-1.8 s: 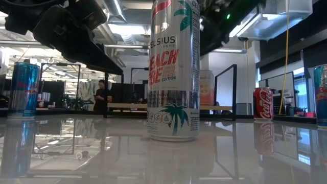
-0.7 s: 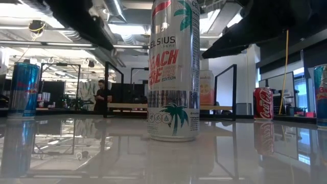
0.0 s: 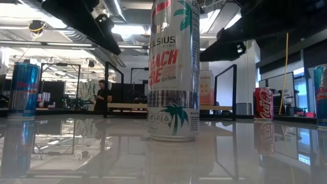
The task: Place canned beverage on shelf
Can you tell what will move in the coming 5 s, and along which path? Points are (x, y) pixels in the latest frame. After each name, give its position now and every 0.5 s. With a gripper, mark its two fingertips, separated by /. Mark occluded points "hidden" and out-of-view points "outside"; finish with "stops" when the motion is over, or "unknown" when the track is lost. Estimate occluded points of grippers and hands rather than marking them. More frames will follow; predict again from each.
blue and silver Red Bull can: (326, 96) (326, 96) (326, 96) (326, 96) (326, 96) (317, 94) (282, 83) (229, 74) (184, 78) (151, 111) (150, 111)
robot's left gripper: (121, 54)/(105, 42) (121, 74)/(102, 69) (118, 82)/(96, 80) (118, 81)/(97, 80) (120, 81)/(100, 80) (120, 81)/(99, 80) (118, 82)/(95, 83) (106, 79)/(82, 80) (96, 87)/(71, 86) (95, 88)/(73, 85) (96, 87)/(75, 85)
robot's right gripper: (220, 41)/(199, 61) (252, 45)/(238, 59) (303, 55)/(309, 55) (325, 68)/outside outside (325, 78)/outside (289, 57)/(287, 64) (237, 53)/(234, 60) (197, 59)/(196, 63) (185, 71)/(184, 73) (165, 73)/(167, 77)

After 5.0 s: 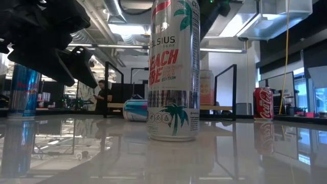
blue and silver Red Bull can: (150, 111) (148, 111) (147, 111) (152, 99) (159, 80) (162, 62) (157, 46) (155, 43) (155, 44) (155, 47) (154, 50)
robot's left gripper: (96, 87)/(75, 85) (97, 86)/(77, 83) (98, 85)/(78, 82) (103, 81)/(85, 77) (110, 77)/(99, 73) (129, 62)/(132, 47) (141, 45)/(140, 24) (149, 36)/(147, 17) (150, 36)/(150, 23) (153, 36)/(153, 26) (152, 36)/(154, 30)
robot's right gripper: (165, 73)/(167, 77) (159, 101)/(162, 103) (159, 113)/(161, 114) (165, 113)/(165, 113) (178, 92)/(175, 94) (171, 72)/(171, 76) (167, 56)/(166, 62) (162, 54)/(162, 61) (162, 54)/(162, 61) (191, 23)/(186, 37) outside/(197, 9)

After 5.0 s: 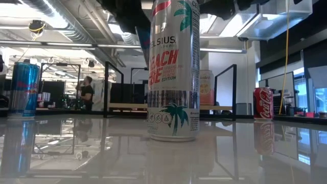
robot's left gripper: (152, 36)/(154, 30) (166, 49)/(169, 45) (172, 64)/(174, 61) (168, 68)/(169, 66) (176, 67)/(177, 64) (178, 78)/(179, 76) (179, 79)/(180, 77) (182, 79)/(183, 77) (181, 79)/(182, 78) (180, 79)/(182, 77) (169, 58)/(171, 55)
robot's right gripper: outside/(197, 9) outside outside/(192, 1) (200, 0)/(193, 8) stops

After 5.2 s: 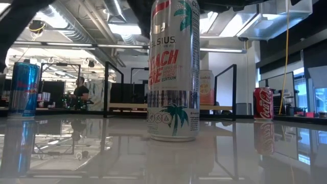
blue and silver Red Bull can: (24, 90) (24, 90) (24, 90) (24, 90) (24, 90) (25, 92) (30, 102) (30, 108) (23, 108) (17, 108) (13, 108)
robot's left gripper: (156, 41)/(158, 36) (119, 25)/(122, 16) (83, 40)/(84, 29) (53, 45)/(61, 41) (33, 60)/(42, 59) (21, 67)/(29, 70) (29, 72)/(33, 73) (34, 74)/(34, 71) (42, 83)/(26, 81) (25, 94)/outside (29, 107)/outside

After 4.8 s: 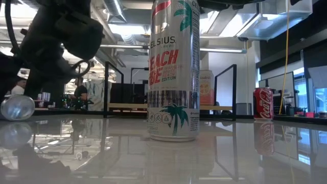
blue and silver Red Bull can: (13, 108) (14, 108) (17, 106) (30, 98) (56, 80) (85, 48) (113, 19) (128, 6) hidden hidden hidden
robot's left gripper: (24, 100)/outside (23, 118)/outside (28, 116)/(8, 120) (53, 103)/(39, 105) (78, 83)/(67, 85) (110, 40)/(103, 37) (127, 10)/(121, 5) outside outside outside outside
robot's right gripper: outside/(192, 4) outside/(192, 2) outside/(192, 2) outside/(192, 2) outside/(192, 3) outside/(191, 6) (194, 12)/(188, 18) (167, 24)/(168, 29) outside outside outside

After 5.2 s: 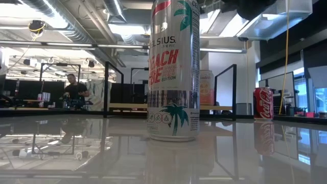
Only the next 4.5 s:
blue and silver Red Bull can: hidden hidden hidden hidden (208, 58) (216, 86) (211, 94) stops
robot's left gripper: outside outside outside (118, 26)/(117, 21) (118, 27)/(115, 22) (118, 26)/(115, 21) (118, 26)/(115, 21) (118, 26)/(115, 21) (124, 42)/(123, 38) (152, 70)/(155, 67)
robot's right gripper: outside outside outside (192, 14)/(193, 18) (219, 53)/(218, 57) (215, 76)/(212, 79) (209, 79)/(206, 83) (210, 42)/(206, 51) (241, 41)/(237, 45) (233, 85)/(231, 86)

